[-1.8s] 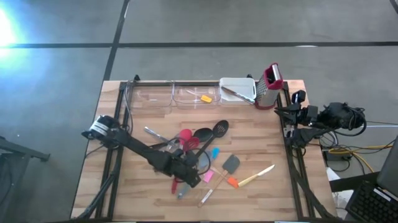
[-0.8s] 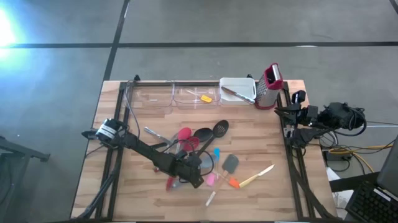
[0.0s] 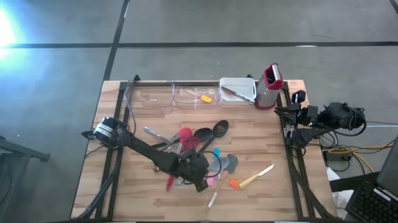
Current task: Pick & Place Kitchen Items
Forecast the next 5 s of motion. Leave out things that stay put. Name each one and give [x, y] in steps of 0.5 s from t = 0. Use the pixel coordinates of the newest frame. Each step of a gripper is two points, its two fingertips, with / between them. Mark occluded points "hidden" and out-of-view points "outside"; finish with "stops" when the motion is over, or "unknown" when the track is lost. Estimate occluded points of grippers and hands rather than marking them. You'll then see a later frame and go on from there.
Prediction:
grey silicone spoon: [204, 171] [183, 143] [162, 116] [141, 88] [146, 92] [150, 95] [150, 97] stops
robot's left gripper: [207, 169]/[208, 170] [178, 129]/[178, 131] [152, 88]/[153, 90] [145, 85]/[146, 87] [149, 91]/[149, 93] [153, 95]/[154, 96] [152, 95]/[153, 99] [143, 88]/[145, 94] [149, 93]/[151, 99] [151, 120]/[149, 127] [151, 128]/[148, 134]

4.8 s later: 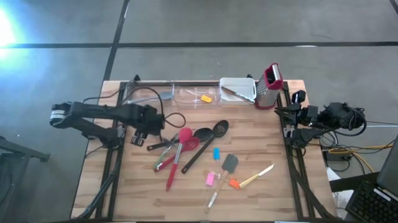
metal table knife: [159, 136] [159, 136] [159, 136] [160, 136] [160, 131] [176, 123] [198, 121] [216, 122] [218, 122] [218, 122] [221, 113]
robot's left gripper: [149, 125]/[147, 131] [154, 129]/[151, 135] [155, 130]/[153, 135] [156, 133]/[155, 135] [156, 127]/[155, 128] [181, 119]/[180, 120] [206, 124]/[206, 126] [221, 125]/[221, 127] stops
robot's right gripper: [274, 111]/[274, 110] [274, 111]/[274, 110] [274, 111]/[274, 110] [274, 111]/[274, 110] [274, 111]/[274, 110] [274, 111]/[274, 110] [272, 114]/[271, 113] [242, 121]/[242, 120] [230, 128]/[231, 126] [219, 132]/[221, 126] [216, 129]/[216, 127]

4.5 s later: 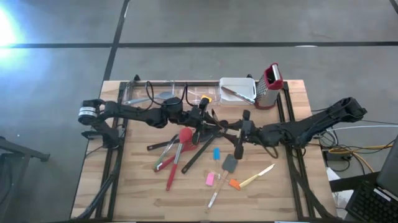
metal table knife: [218, 122] [221, 113] [223, 103] [231, 84] [237, 87] [239, 93] stops
robot's left gripper: [222, 124]/[221, 126] [222, 124]/[221, 126] [218, 119]/[216, 128] [196, 111]/[196, 121] [188, 112]/[188, 122] [187, 111]/[187, 121] [187, 111]/[187, 121] [187, 111]/[187, 121] [187, 114]/[187, 123] [182, 127]/[181, 136] [178, 139]/[178, 149]
robot's right gripper: [219, 132]/[221, 126] [216, 129]/[216, 127] [222, 119]/[223, 117] [241, 94]/[242, 93] [248, 92]/[249, 91] [247, 96]/[248, 95] [246, 98]/[247, 96] [245, 99]/[248, 95] [243, 92]/[245, 88] [240, 111]/[241, 110] [240, 142]/[240, 141]

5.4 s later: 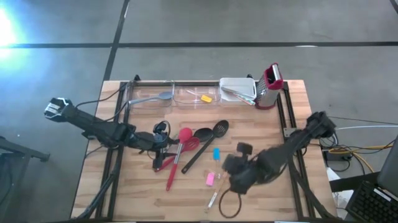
small orange spatula: [227, 180] [227, 180] [227, 180] [227, 180] [227, 179] [228, 179] hidden [210, 136] [205, 81] [202, 85] [199, 88]
robot's left gripper: [177, 143]/[177, 153] [177, 143]/[177, 153] [177, 143]/[177, 153] [177, 143]/[177, 153] [177, 143]/[177, 153] [177, 143]/[177, 153] [178, 143]/[177, 153] [177, 136]/[178, 147] [175, 130]/[175, 141] [174, 126]/[175, 136] [174, 125]/[175, 136]
robot's right gripper: [231, 167]/[231, 166] [230, 178]/[231, 175] [228, 182]/[230, 176] [226, 183]/[228, 177] [226, 180]/[226, 180] [226, 179]/[226, 179] [225, 171]/[225, 171] [211, 133]/[211, 132] [202, 83]/[203, 83] [196, 81]/[196, 81] [196, 90]/[197, 90]

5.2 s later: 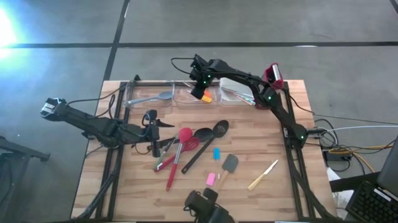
robot's left gripper: [174, 125]/[175, 136] [174, 125]/[175, 136] [174, 125]/[175, 136] [174, 125]/[175, 136] [173, 133]/[175, 143] [176, 149]/[179, 157] [177, 150]/[181, 156] [176, 150]/[181, 155] [178, 147]/[183, 152] [178, 148]/[183, 153] [181, 149]/[185, 152]
robot's right gripper: [197, 91]/[197, 91] [198, 94]/[198, 94] [197, 96]/[199, 93] [193, 94]/[194, 90] [206, 112]/[207, 109] [226, 115]/[227, 113] [238, 126]/[239, 124] [251, 133]/[251, 132] stops

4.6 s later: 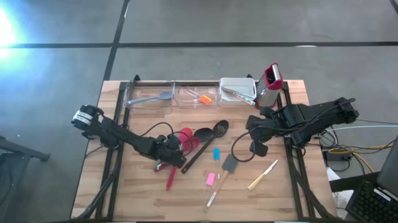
red spoon with metal neck: [178, 157] [179, 157] [180, 155] [177, 145] [171, 129] [149, 96] [141, 88] [144, 92] [147, 94] [146, 95] [143, 97]
robot's left gripper: [179, 148]/[184, 153] [182, 149]/[184, 152] [185, 150]/[187, 151] [187, 143]/[188, 145] [171, 121]/[171, 123] [148, 89]/[148, 91] [139, 84]/[139, 86] [143, 92]/[143, 93] [148, 92]/[147, 94] [143, 87]/[142, 91] [138, 83]/[139, 86]
robot's right gripper: [252, 135]/[252, 134] [251, 135]/[251, 134] [251, 134]/[251, 133] [251, 134]/[251, 133] [248, 134]/[248, 133] [246, 134]/[247, 133] [247, 137]/[247, 136] [243, 137]/[243, 136] stops

